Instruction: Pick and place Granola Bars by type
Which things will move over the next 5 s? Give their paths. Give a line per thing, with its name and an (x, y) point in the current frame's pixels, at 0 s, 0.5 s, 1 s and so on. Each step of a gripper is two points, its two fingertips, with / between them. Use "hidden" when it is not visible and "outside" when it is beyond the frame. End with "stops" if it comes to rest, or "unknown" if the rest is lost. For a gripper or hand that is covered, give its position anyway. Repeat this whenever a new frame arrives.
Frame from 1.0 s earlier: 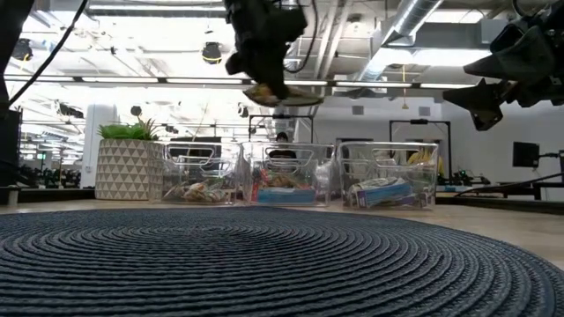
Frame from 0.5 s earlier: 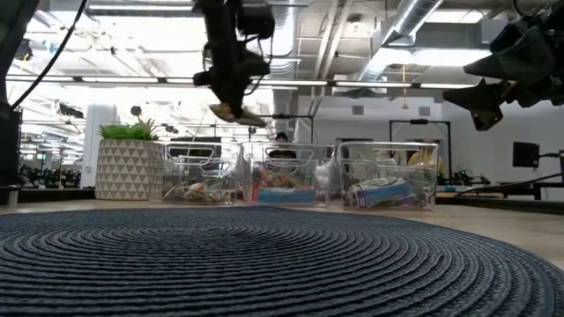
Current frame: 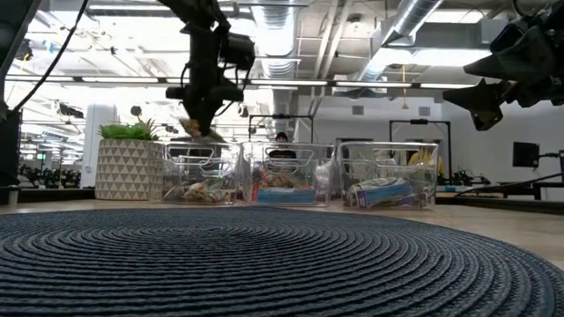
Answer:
wrapped granola bar: (202, 134) (196, 162) (196, 178) (196, 183) stops
robot's left gripper: (200, 133)/(203, 134) (192, 169)/(195, 169) (196, 178)/(200, 178) (194, 166)/(208, 165) (215, 116)/(225, 110) (220, 100)/(222, 85) (190, 91)/(180, 73) (162, 91)/(144, 76) (149, 86)/(132, 73) (148, 76)/(131, 61) (149, 75)/(131, 62)

